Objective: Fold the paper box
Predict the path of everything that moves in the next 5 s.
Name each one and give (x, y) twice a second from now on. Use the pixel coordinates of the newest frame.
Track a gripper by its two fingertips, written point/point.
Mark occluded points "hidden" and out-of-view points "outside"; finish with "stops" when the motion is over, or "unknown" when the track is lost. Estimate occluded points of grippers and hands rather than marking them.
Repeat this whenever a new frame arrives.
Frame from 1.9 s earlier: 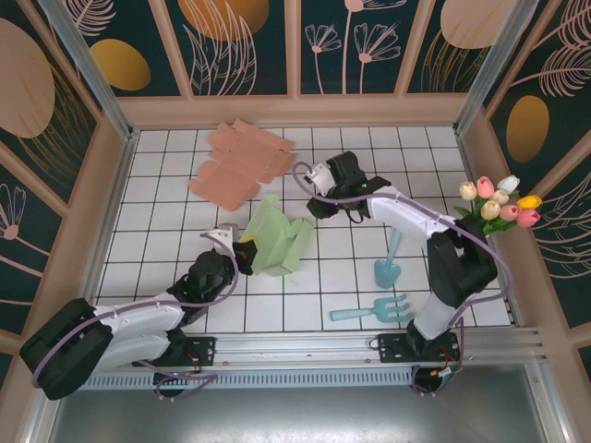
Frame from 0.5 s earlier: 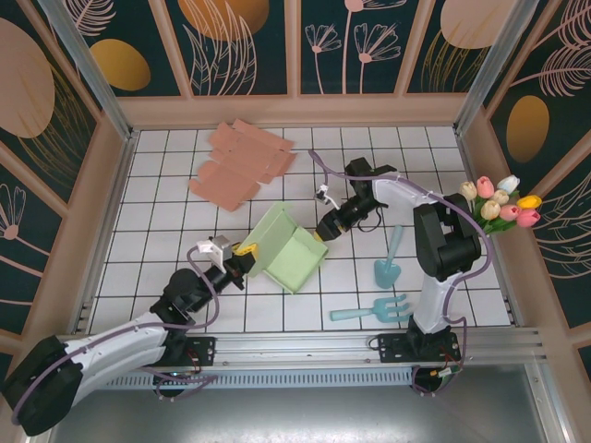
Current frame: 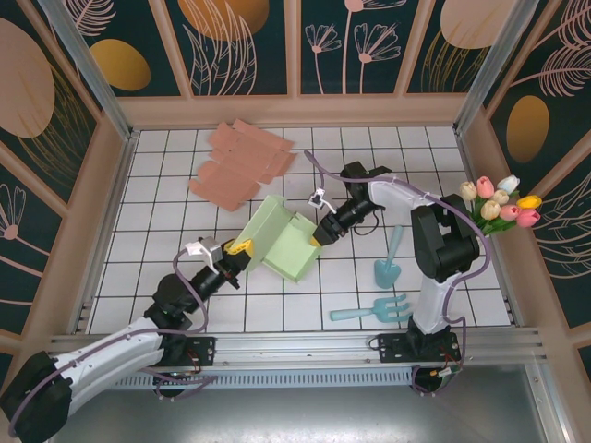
green paper box: (279, 240) (279, 242) (275, 240) (276, 241) (277, 242) (278, 242) (276, 241) (272, 239) (278, 243) (285, 247) (291, 254)
robot's left gripper: (251, 241)/(252, 241) (251, 240)/(252, 240) (245, 235)/(246, 236) (249, 239)/(250, 239) (251, 239)/(252, 239) (251, 239)/(253, 239) (252, 237)/(253, 238) (249, 235)/(250, 235) (251, 234)/(252, 234) (257, 237)/(258, 238) (267, 245)/(268, 246)
robot's right gripper: (311, 244)/(315, 239) (310, 247)/(314, 243) (307, 241)/(311, 236) (308, 231)/(316, 221) (309, 231)/(312, 226) (309, 236)/(310, 234) (304, 234)/(305, 233) (303, 231)/(304, 230) (301, 234)/(306, 227) (310, 213)/(320, 198) (303, 229)/(307, 214)

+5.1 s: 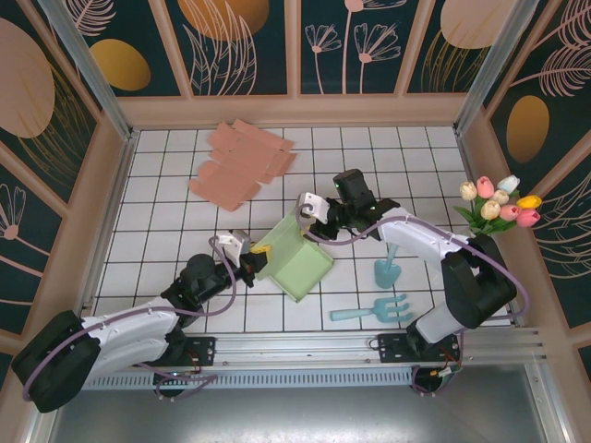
robot's left gripper: (269, 247)/(270, 247) (275, 256)/(276, 257) (268, 246)/(274, 252) (235, 232)/(239, 232) (262, 229)/(263, 229) (262, 236)/(262, 236) (243, 236)/(247, 236) (246, 231)/(255, 231) (264, 243)/(273, 245) stops
robot's right gripper: (302, 231)/(305, 217) (304, 244)/(304, 232) (305, 246)/(305, 245) (310, 231)/(310, 230) (311, 232)/(311, 232) (306, 241)/(306, 240) (306, 259)/(306, 256) (312, 278)/(310, 267) (315, 279)/(311, 264) (330, 283)/(328, 260) (315, 252)/(332, 238)

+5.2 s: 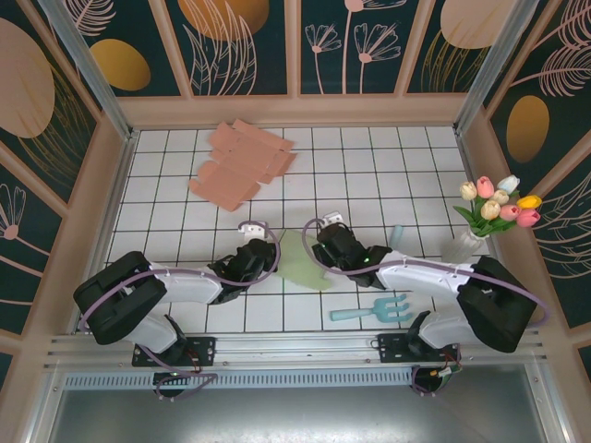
robot's left gripper: (266, 244)/(275, 244) (260, 243)/(276, 243) (257, 240)/(283, 236) (258, 251)/(284, 247) (254, 247)/(280, 243) (256, 256)/(279, 252) (262, 259)/(280, 256) (265, 258)/(279, 256) stops
robot's right gripper: (320, 245)/(339, 238) (319, 250)/(338, 247) (318, 249)/(337, 247) (318, 249)/(336, 247) (317, 249)/(336, 247) (316, 249)/(335, 246) (316, 248)/(334, 246) (315, 247)/(333, 245) (316, 257)/(335, 253) (312, 266)/(331, 264) (309, 280)/(325, 279)

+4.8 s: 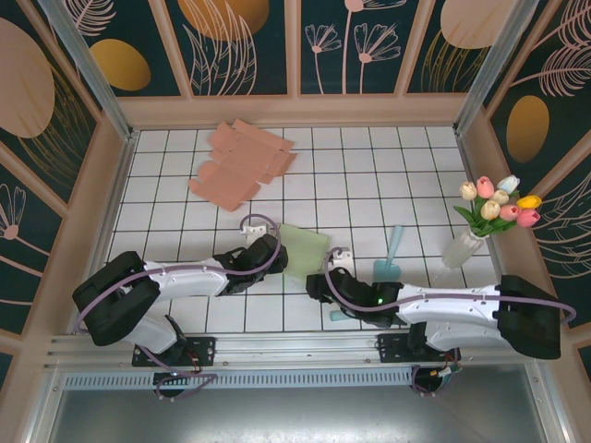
robot's right gripper: (312, 278)/(328, 276) (309, 281)/(321, 280) (307, 281)/(316, 280) (309, 280)/(317, 278) (313, 278)/(320, 276) (304, 274)/(318, 271) (311, 268)/(325, 266) stops

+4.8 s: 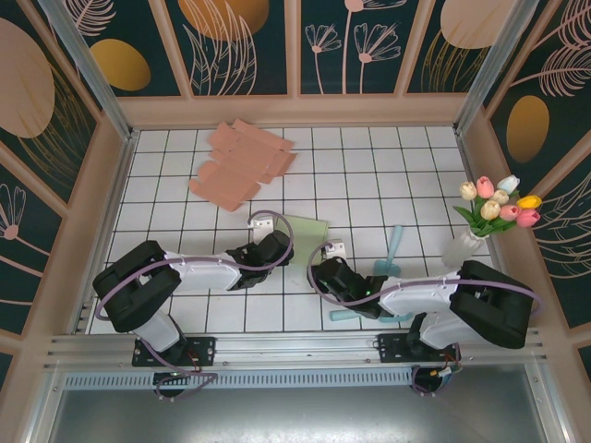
robot's right gripper: (312, 267)/(322, 265) (315, 267)/(324, 265) (316, 267)/(326, 265) (314, 265)/(327, 263) (317, 251)/(334, 249) (322, 244)/(337, 243) (319, 245)/(333, 244) stops

